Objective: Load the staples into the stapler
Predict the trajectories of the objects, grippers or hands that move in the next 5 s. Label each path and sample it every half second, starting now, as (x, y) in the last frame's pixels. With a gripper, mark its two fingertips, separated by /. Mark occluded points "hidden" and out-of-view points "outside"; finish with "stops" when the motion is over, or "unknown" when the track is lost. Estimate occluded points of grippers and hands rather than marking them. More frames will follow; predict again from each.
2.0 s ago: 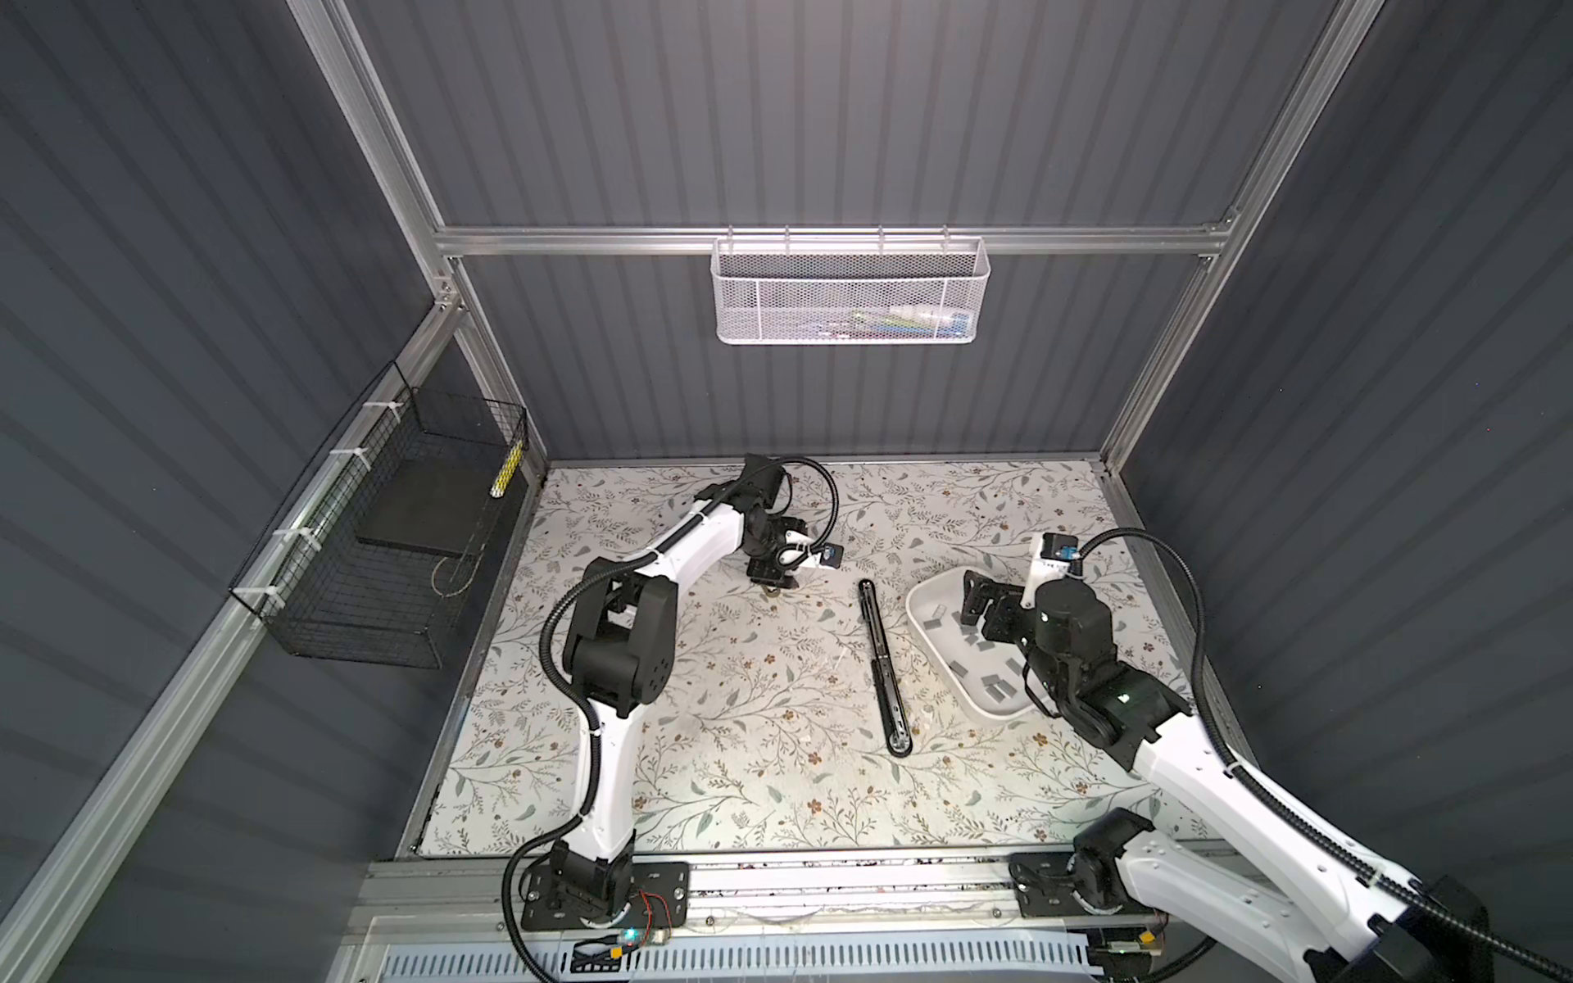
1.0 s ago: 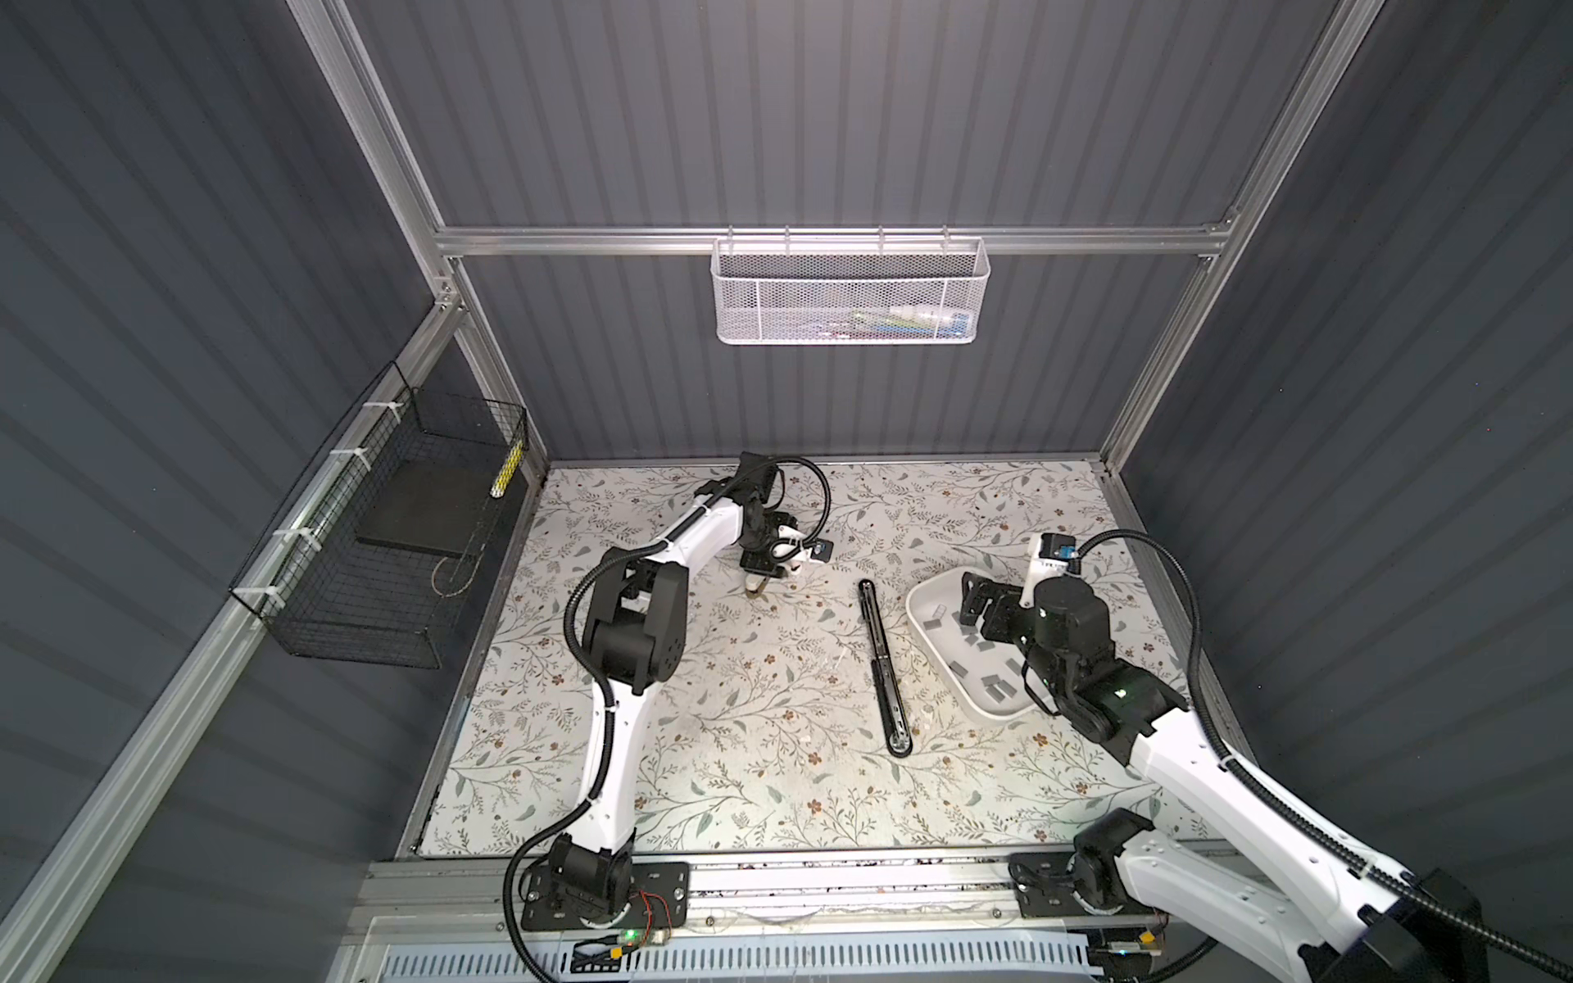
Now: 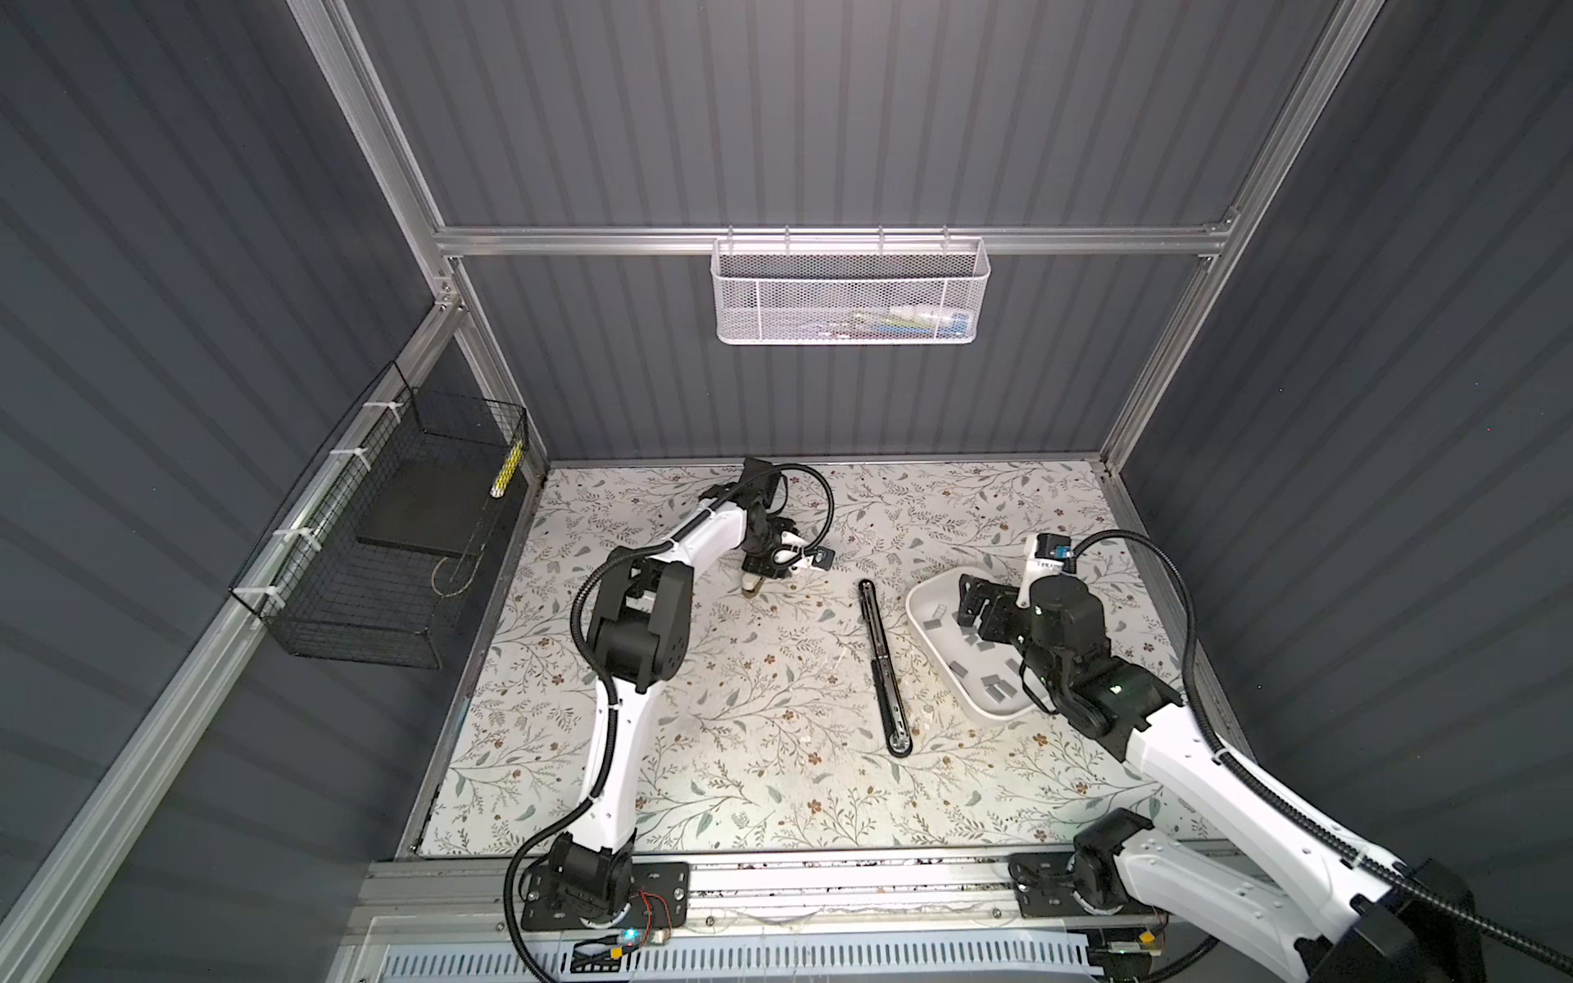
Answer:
pink and white mini stapler: hidden hidden hidden hidden hidden hidden (791, 488) (802, 548) (820, 588) (837, 628) (839, 636)
robot's left gripper: (794, 552)/(787, 574) (796, 556)/(788, 577) (796, 550)/(790, 568) (797, 548)/(789, 572) (796, 556)/(789, 574) (801, 551)/(798, 562) (801, 454)/(808, 467) (786, 585)/(796, 591) (826, 600)/(833, 611) (845, 617)/(850, 630) (849, 620)/(854, 633)
robot's right gripper: (963, 578)/(1023, 588) (963, 578)/(1024, 589) (961, 579)/(1022, 589) (961, 579)/(1021, 589) (960, 580)/(1020, 591) (965, 577)/(1024, 592) (970, 582)/(1028, 600) (957, 587)/(996, 597) (917, 585)/(942, 593) (877, 608)/(906, 605) (860, 615)/(886, 610)

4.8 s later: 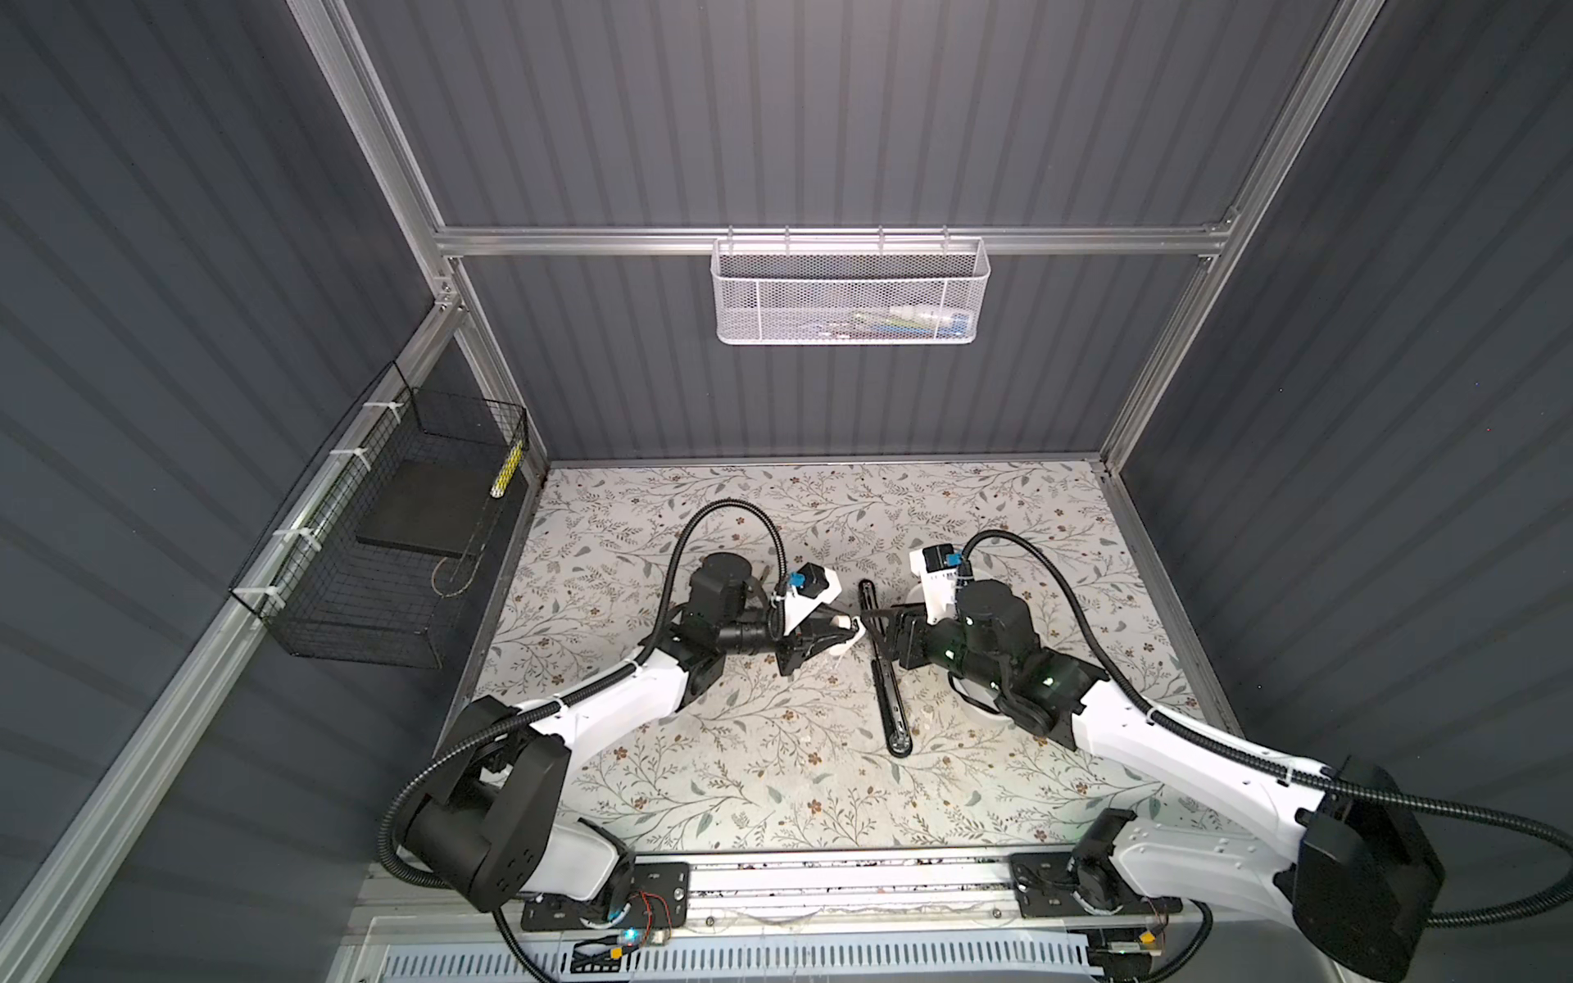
robot's right gripper: (862, 615)/(889, 610) (856, 614)/(881, 609) (851, 615)/(873, 611) (847, 611)/(868, 608) (852, 615)/(872, 612) (853, 615)/(873, 613) (853, 615)/(875, 612) (865, 611)/(890, 607) (888, 599)/(889, 599) (853, 616)/(854, 616) (848, 613)/(851, 611)

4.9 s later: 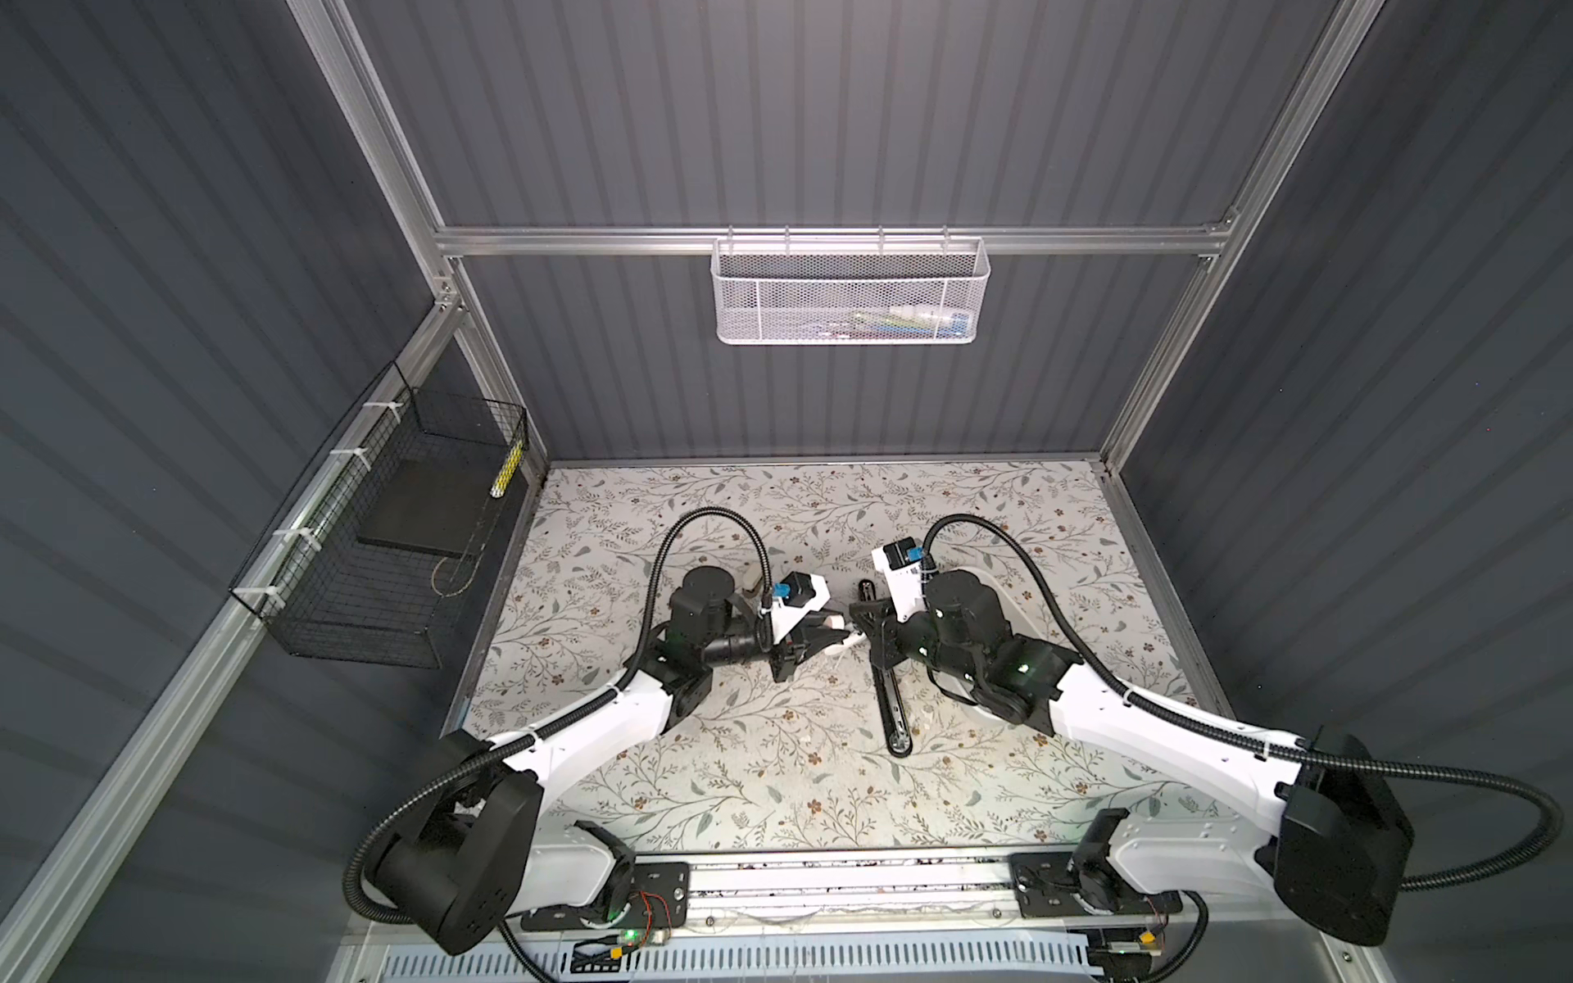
robot's left gripper: (842, 618)/(847, 632) (838, 622)/(843, 636) (828, 606)/(835, 621) (825, 603)/(832, 617) (827, 600)/(834, 614) (839, 618)/(844, 633) (848, 629)/(850, 646) (853, 641)/(853, 659) (859, 648)/(858, 665) (856, 638)/(857, 663) (806, 570)/(844, 629)
robot's right gripper: (849, 611)/(851, 610) (840, 613)/(844, 611) (819, 639)/(823, 637) (818, 632)/(824, 629) (870, 612)/(891, 602) (865, 676)/(886, 626) (843, 685)/(851, 646) (833, 693)/(839, 660) (830, 688)/(836, 657) (831, 679)/(835, 661) (831, 628)/(841, 617)

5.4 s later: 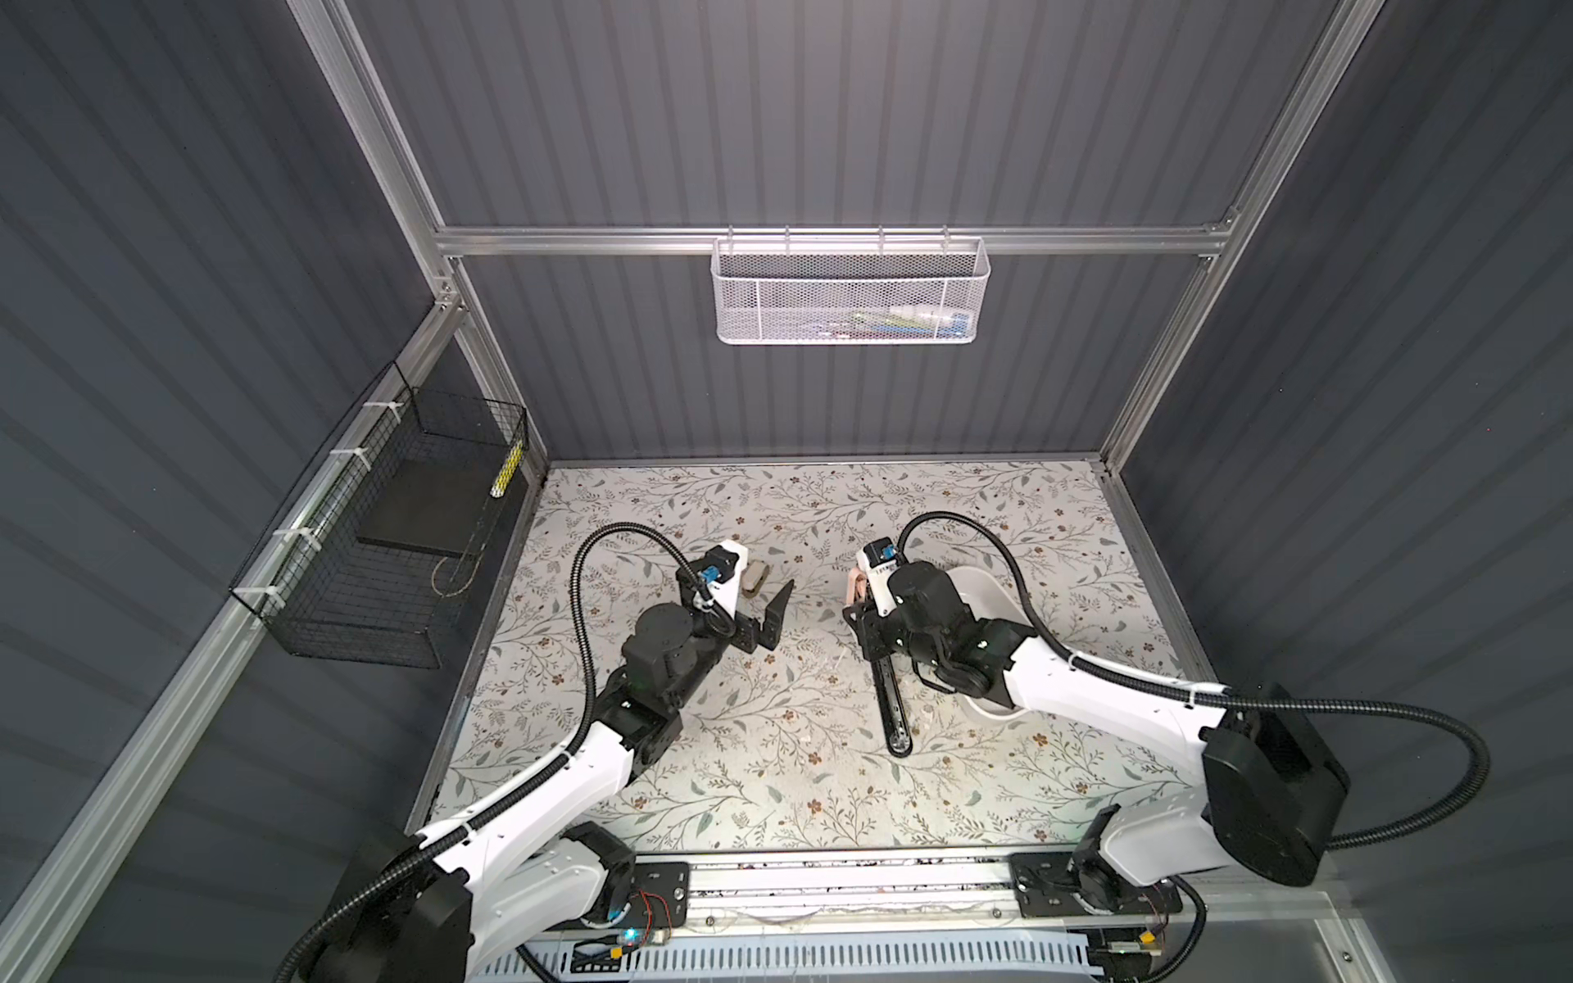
pink and white mini stapler: (853, 592) hidden (836, 649) stops
robot's left gripper: (730, 553)/(791, 583) (718, 558)/(781, 582) (718, 560)/(781, 584) (718, 560)/(781, 584) (706, 559)/(771, 578) (704, 558)/(769, 578) (717, 522)/(772, 548) (710, 525)/(726, 570) (725, 546)/(727, 591) (747, 537)/(745, 580) (770, 558)/(762, 600)
robot's right gripper: (845, 613)/(859, 608) (840, 633)/(855, 632) (833, 651)/(848, 649) (828, 650)/(843, 648) (821, 651)/(846, 648) (822, 627)/(874, 620) (899, 585)/(961, 585) (913, 580)/(970, 591) (913, 581)/(969, 593) stops

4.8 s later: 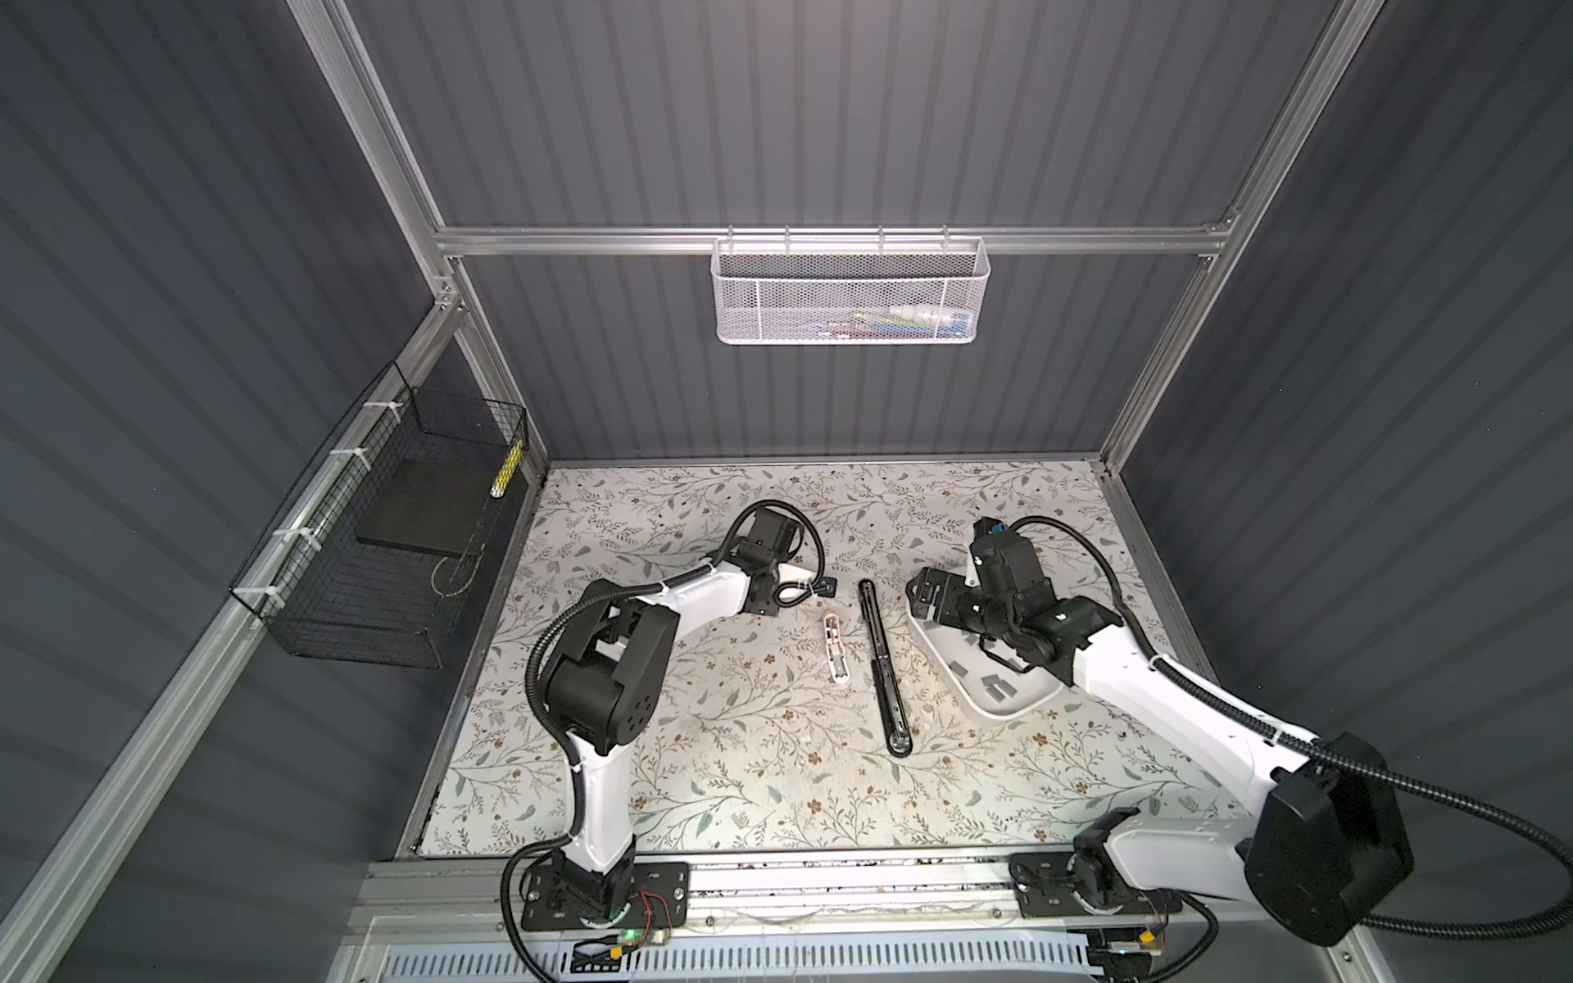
beige mini stapler: hidden hidden hidden hidden hidden hidden (799, 553) (807, 621) (821, 639) stops
robot's left gripper: (768, 552)/(762, 595) (777, 552)/(770, 588) (775, 572)/(770, 596) (768, 571)/(762, 596) (765, 573)/(762, 590) (769, 529)/(770, 542) (787, 514)/(797, 525) (805, 616)/(812, 626) (829, 629)/(834, 643) stops
robot's right gripper: (908, 588)/(963, 601) (908, 588)/(961, 602) (906, 590)/(959, 604) (904, 591)/(957, 606) (904, 591)/(956, 606) (914, 588)/(966, 604) (932, 579)/(984, 595) (909, 592)/(927, 594) (847, 623)/(862, 617) (846, 623)/(863, 616) (834, 629)/(852, 621)

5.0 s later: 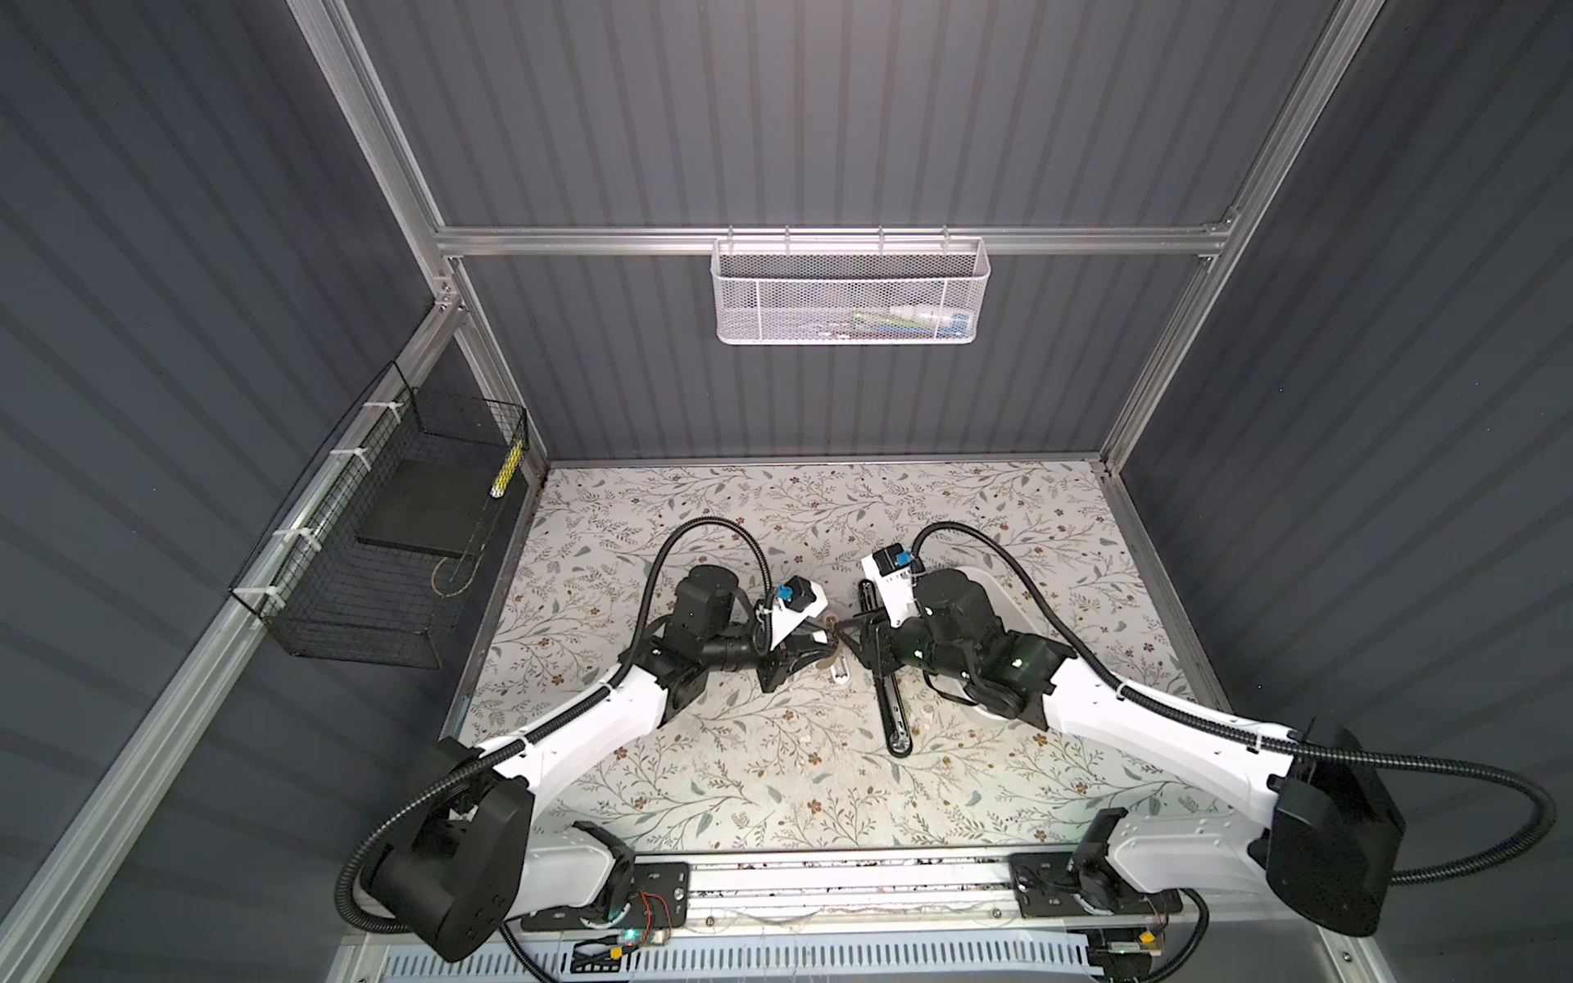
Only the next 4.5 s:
beige mini stapler: (821, 641) (821, 641) (821, 641) (813, 639) (805, 639) (800, 639) (792, 633) (800, 649) (810, 670) (809, 673)
robot's left gripper: (828, 636)/(833, 648) (827, 636)/(832, 649) (824, 636)/(829, 649) (817, 633)/(823, 646) (811, 624)/(818, 638) (804, 621)/(812, 635) (797, 615)/(805, 628) (805, 628)/(809, 644) (823, 658)/(824, 676) (825, 662)/(826, 680)
robot's right gripper: (835, 629)/(852, 621) (831, 624)/(845, 618) (832, 627)/(840, 623) (830, 624)/(842, 620) (829, 631)/(844, 625) (846, 624)/(888, 605) (851, 640)/(877, 608) (821, 692)/(834, 650) (819, 698)/(830, 654) (810, 697)/(816, 668)

